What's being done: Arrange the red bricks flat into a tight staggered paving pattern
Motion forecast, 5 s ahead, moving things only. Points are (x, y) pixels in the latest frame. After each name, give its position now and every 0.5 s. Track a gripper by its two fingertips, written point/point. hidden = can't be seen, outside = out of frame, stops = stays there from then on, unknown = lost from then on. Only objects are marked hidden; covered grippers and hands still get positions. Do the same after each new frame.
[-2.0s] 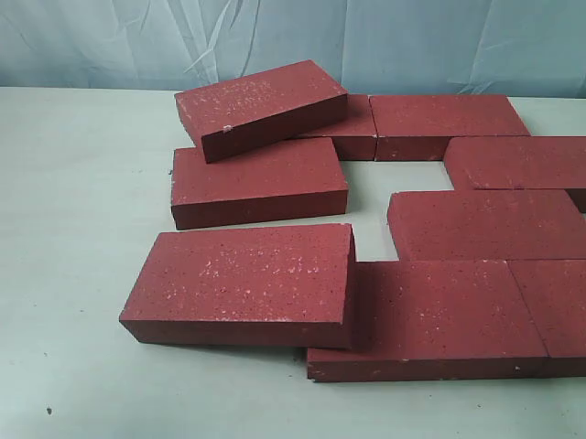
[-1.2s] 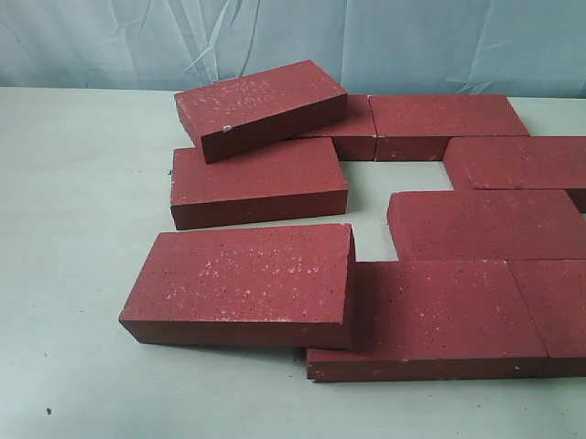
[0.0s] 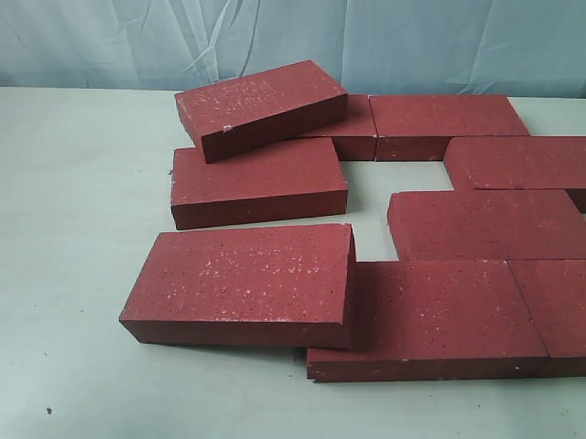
robot's right gripper: outside outside outside outside outside outside (526, 78)/(526, 78) (406, 122)/(406, 122) (377, 139)/(377, 139) stops

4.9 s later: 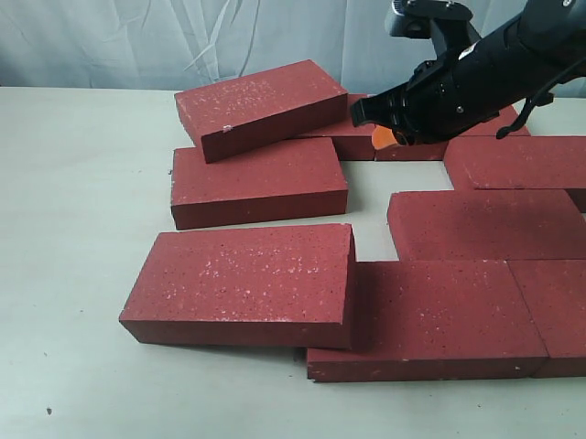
robot's left gripper: outside outside outside outside outside outside (0, 143)/(1, 143) (29, 184)/(30, 184) (104, 214)/(104, 214) (121, 211)/(122, 211) (134, 202)/(134, 202)

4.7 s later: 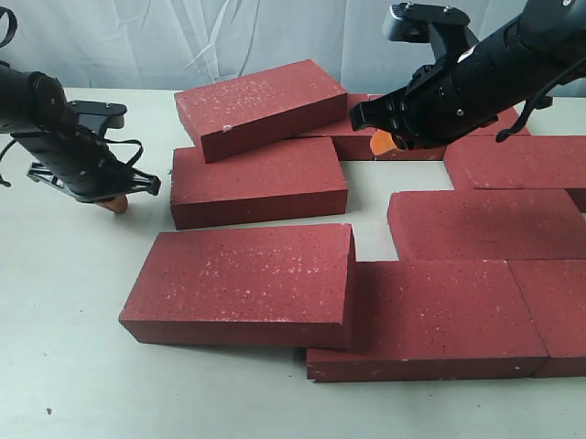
red brick with white chip: (262, 110) (262, 110) (262, 110) (262, 109) (263, 109) (263, 109) (267, 108) (272, 106) (276, 105) (279, 104) (283, 103)
red brick: (259, 182) (259, 182) (264, 182) (274, 181) (282, 180) (289, 179) (302, 178) (321, 177) (341, 176) (361, 176) (381, 176)
robot's left gripper: (125, 209)/(126, 209) (143, 195)/(143, 195) (184, 183)/(184, 183) (197, 170)/(197, 170) (179, 175)/(179, 175) (194, 181)/(194, 181) (216, 178)/(216, 178) (237, 179)/(237, 179) (255, 179)/(256, 179) (279, 181)/(279, 181) (300, 180)/(301, 180)
robot's right gripper: (375, 148)/(375, 148) (375, 148)/(375, 148) (375, 148)/(375, 148) (375, 148)/(375, 148) (375, 148)/(375, 148) (356, 214)/(356, 214) (355, 204)/(355, 204) (355, 191)/(355, 191) (388, 137)/(388, 137) (419, 140)/(419, 140) (420, 140)/(420, 140)

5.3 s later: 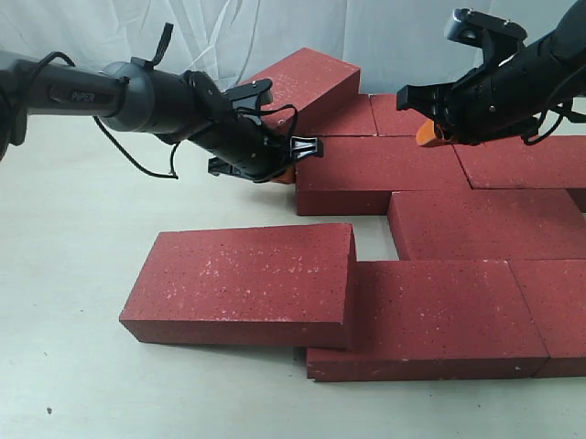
speckled red brick: (243, 286) (243, 286) (243, 286) (243, 286) (243, 286) (243, 286) (243, 286) (227, 272) (208, 255) (189, 238) (187, 240)
robot's left gripper: (301, 181)/(301, 181) (298, 183)/(299, 183) (265, 187)/(266, 187) (230, 161)/(231, 161) (194, 158)/(195, 158) (109, 219)/(110, 219) (109, 258)/(109, 258) (136, 266)/(136, 266) (117, 219)/(118, 219) (95, 217)/(95, 217) (93, 222)/(94, 222)
robot's right gripper: (420, 140)/(420, 140) (421, 143)/(421, 143) (419, 155)/(419, 155) (420, 177)/(420, 177) (408, 181)/(408, 181) (381, 221)/(381, 221) (377, 249)/(377, 249) (348, 269)/(348, 269) (300, 244)/(300, 244) (288, 221)/(288, 221) (289, 227)/(289, 227)

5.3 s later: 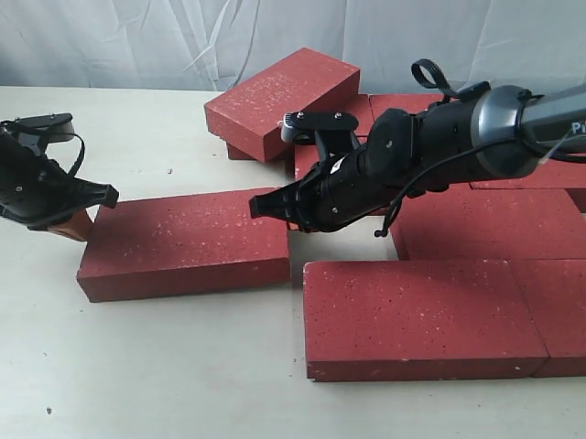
speckled red brick: (188, 244) (186, 249) (193, 248) (200, 247) (203, 247) (203, 245) (203, 244) stops
robot's left gripper: (93, 235)/(94, 235) (78, 232)/(79, 232) (96, 230)/(96, 230) (120, 230)/(120, 230) (91, 226)/(91, 226) (107, 236)/(108, 236) (110, 235)/(110, 235) (124, 227)/(125, 227) (92, 232)/(92, 232) (94, 244)/(94, 244) (102, 246)/(102, 246)
robot's right gripper: (288, 224)/(288, 224) (294, 241)/(294, 241) (323, 214)/(323, 214) (324, 215)/(324, 215) (285, 248)/(285, 248) (265, 292)/(265, 292) (261, 271)/(261, 271) (314, 191)/(314, 191) (305, 222)/(305, 222) (283, 285)/(283, 285) (280, 281)/(280, 281)

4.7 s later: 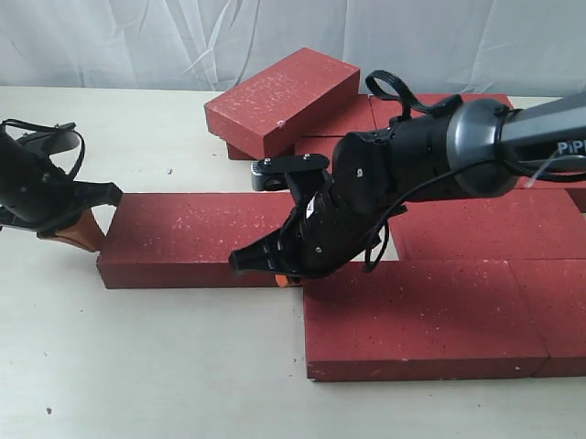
speckled red brick: (203, 240) (203, 240) (203, 240) (206, 240) (221, 240) (247, 240) (273, 239) (298, 239) (306, 239) stops
robot's left gripper: (102, 246)/(103, 246) (102, 245)/(102, 245) (101, 242)/(101, 242) (117, 237)/(118, 237) (133, 240)/(133, 240) (155, 239)/(156, 239) (179, 237)/(179, 237) (201, 238)/(202, 238) (214, 236)/(214, 236) (185, 237)/(186, 237) (179, 239)/(179, 239)
robot's right gripper: (280, 282)/(280, 282) (282, 284)/(282, 284) (311, 210)/(311, 210) (314, 207)/(314, 207) (314, 207)/(314, 207) (315, 207)/(315, 207) (315, 206)/(315, 206) (316, 205)/(316, 205) (316, 206)/(316, 206) (316, 205)/(316, 205) (315, 200)/(315, 200)

